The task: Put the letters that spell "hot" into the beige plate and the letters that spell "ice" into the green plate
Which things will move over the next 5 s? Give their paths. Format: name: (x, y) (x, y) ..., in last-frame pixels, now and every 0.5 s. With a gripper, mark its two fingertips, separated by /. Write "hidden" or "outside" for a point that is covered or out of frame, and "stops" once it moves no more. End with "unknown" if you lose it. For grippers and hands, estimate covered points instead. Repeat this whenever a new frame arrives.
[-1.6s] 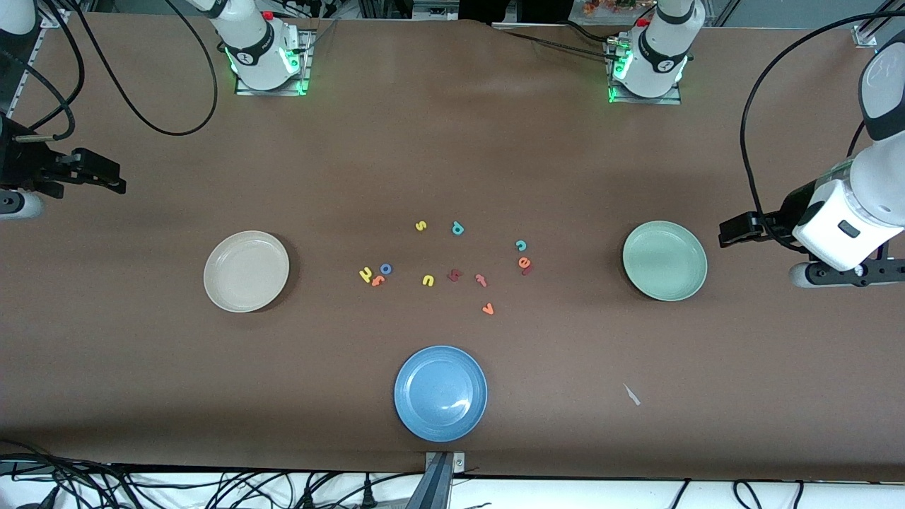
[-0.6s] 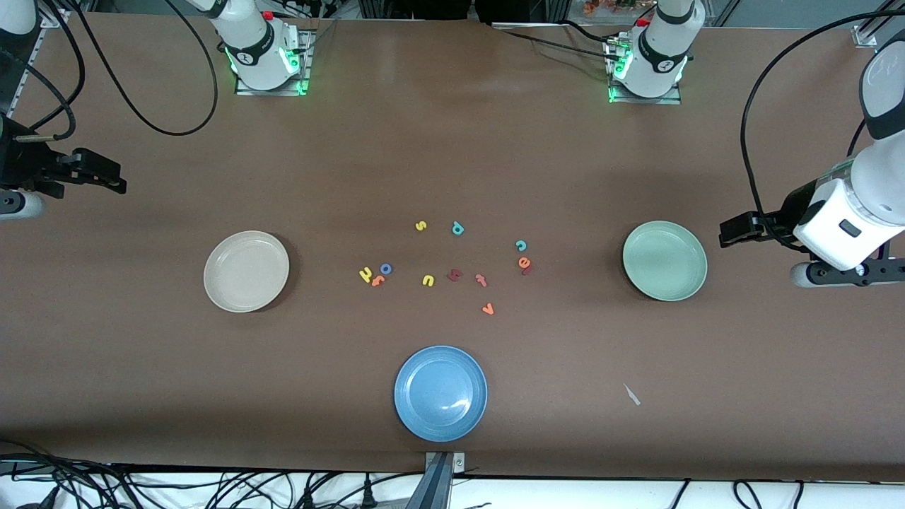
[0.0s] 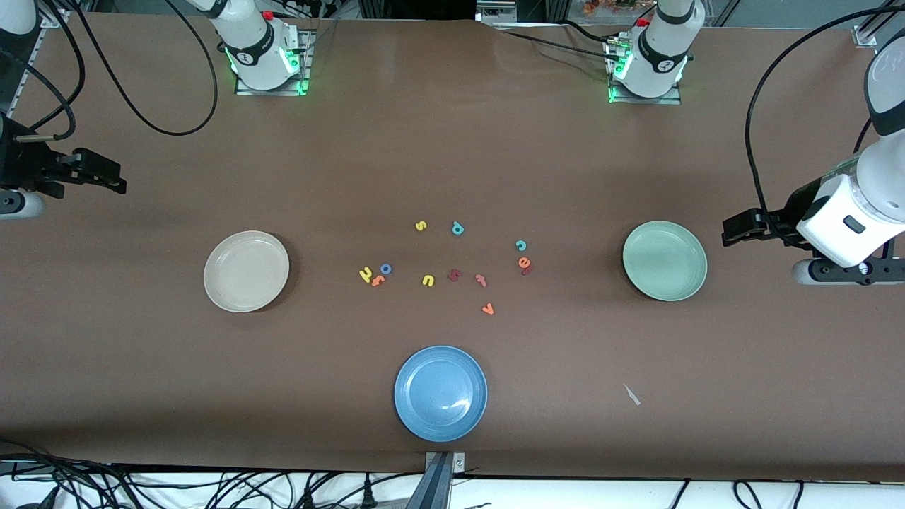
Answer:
robot's left gripper: (726, 240)/(781, 239) (720, 238)/(775, 240) (714, 237)/(769, 240) (671, 235)/(724, 235) (576, 234)/(623, 225) (519, 250)/(559, 240) (506, 243)/(541, 234) (506, 251)/(537, 239) (508, 250)/(531, 241) (513, 248)/(526, 242) (518, 245)/(525, 242)

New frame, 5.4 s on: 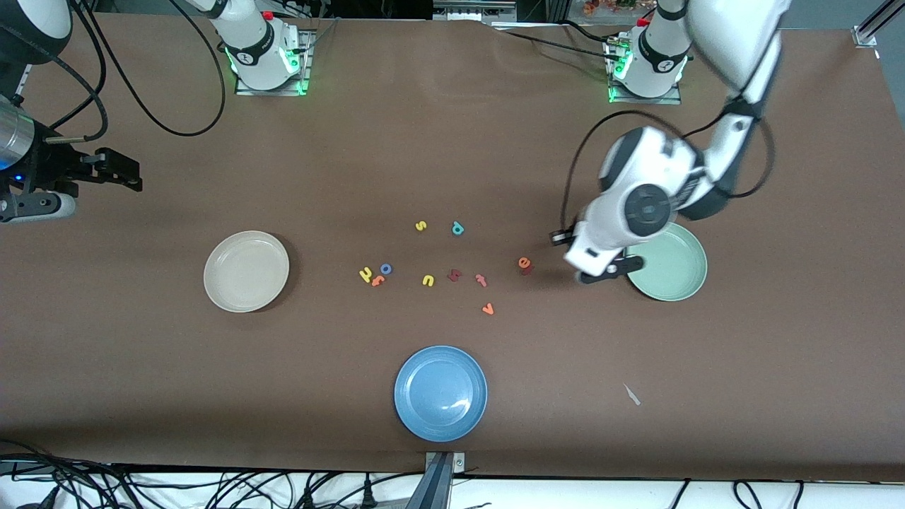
orange letter e: (523, 262) (523, 262) (523, 262) (523, 262) (523, 262) (523, 262) hidden hidden hidden hidden (560, 264)
robot's left gripper: (568, 235)/(577, 233) (640, 228)/(648, 227) (640, 231)/(648, 230) (634, 239)/(660, 236) (590, 266)/(625, 252) (525, 272)/(548, 257) (514, 270)/(533, 256) (512, 271)/(528, 258) (515, 270)/(527, 262) (518, 269)/(526, 264) (555, 271)/(563, 265)
robot's right gripper: (79, 191)/(137, 186) (52, 165)/(116, 160) (47, 166)/(108, 161) (54, 170)/(115, 164) (59, 173)/(118, 168) (79, 183)/(136, 175) (138, 217)/(190, 206) (179, 239)/(228, 226) (263, 258)/(304, 241) (320, 271)/(355, 251) (335, 276)/(367, 256)

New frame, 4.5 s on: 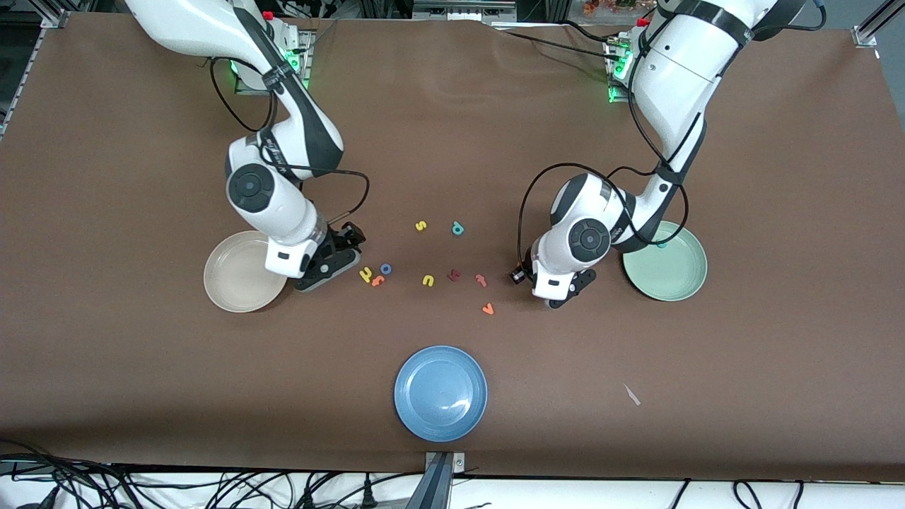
yellow letter h: (365, 274) (365, 274) hidden hidden (365, 274) (365, 274) (367, 276) (358, 280) (284, 284) (252, 273) (242, 288)
orange letter e: hidden (560, 264) (636, 252) (643, 253) (642, 255) hidden hidden hidden hidden hidden hidden
robot's left gripper: (519, 270)/(526, 264) (558, 270)/(566, 265) (633, 257)/(643, 253) (644, 253)/(653, 251) (633, 265)/(666, 258) (576, 287)/(608, 268) (520, 291)/(546, 271) (517, 288)/(539, 269) (514, 283)/(534, 266) stops
robot's right gripper: (321, 271)/(356, 251) (335, 277)/(368, 257) (352, 279)/(382, 259) (353, 279)/(381, 259) (352, 279)/(378, 261) (356, 278)/(375, 265) (362, 275)/(371, 269) (351, 278)/(359, 272) (276, 282)/(284, 275) (239, 270)/(248, 262) (227, 275)/(254, 253)

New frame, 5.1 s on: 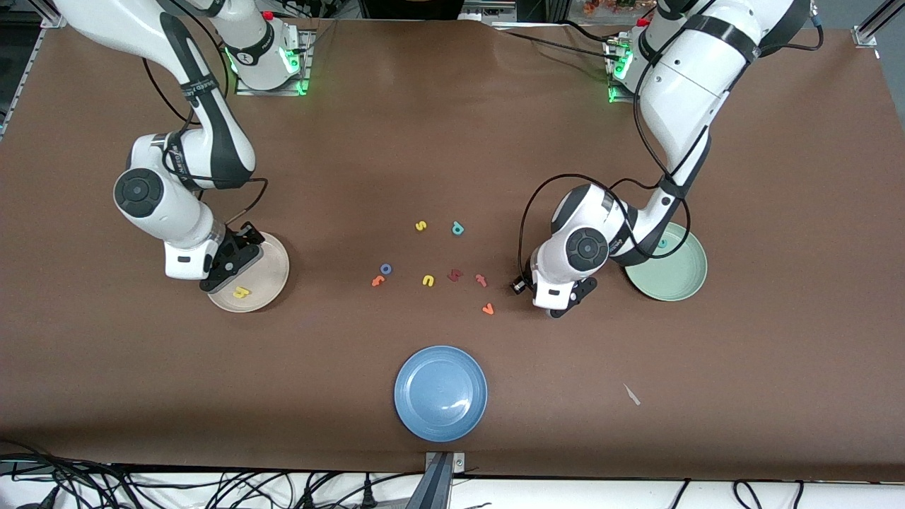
robot's left gripper: (518, 281)/(529, 272) (520, 280)/(529, 273) (559, 283)/(569, 276) (646, 255)/(658, 251) (662, 261)/(673, 258) (662, 273)/(697, 265) (710, 265)/(756, 256) (740, 246)/(794, 238) (747, 244)/(799, 236) (749, 241)/(803, 234) (742, 236)/(800, 228)
robot's right gripper: (229, 274)/(257, 253) (297, 269)/(327, 253) (351, 271)/(382, 259) (371, 269)/(399, 259) (374, 272)/(400, 263) (379, 272)/(397, 265) (383, 271)/(393, 267) (345, 272)/(355, 268) (265, 268)/(275, 262) (236, 273)/(262, 255) (294, 279)/(322, 263)

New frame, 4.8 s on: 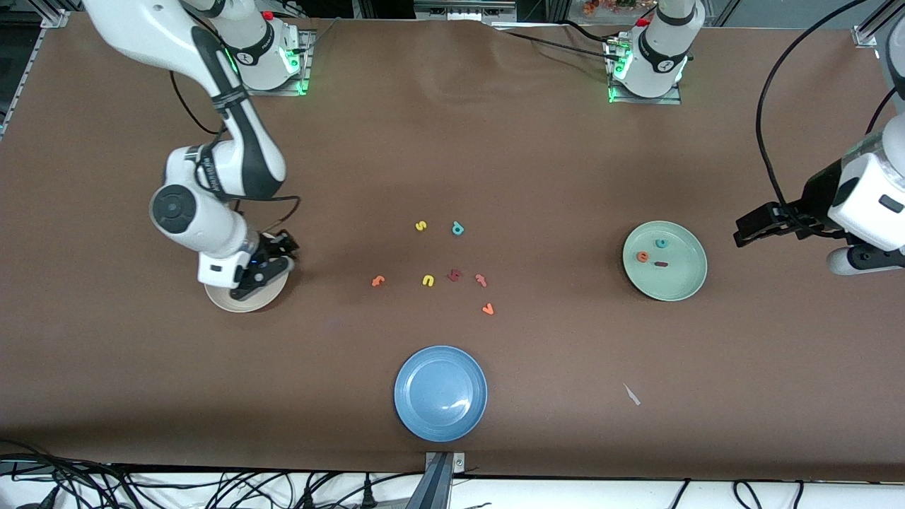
orange letter t: (378, 280) (378, 280) hidden hidden hidden hidden hidden hidden hidden hidden (274, 257)
robot's left gripper: (739, 240)/(794, 233) (754, 232)/(812, 223) stops
robot's right gripper: (263, 274)/(290, 257) (347, 283)/(373, 266) (372, 288)/(396, 271) (370, 291)/(394, 273) (370, 291)/(393, 275) (376, 289)/(390, 279) (376, 289)/(387, 280) (305, 288)/(316, 277) (261, 255)/(272, 245) (234, 257)/(258, 236) (212, 265)/(247, 239)

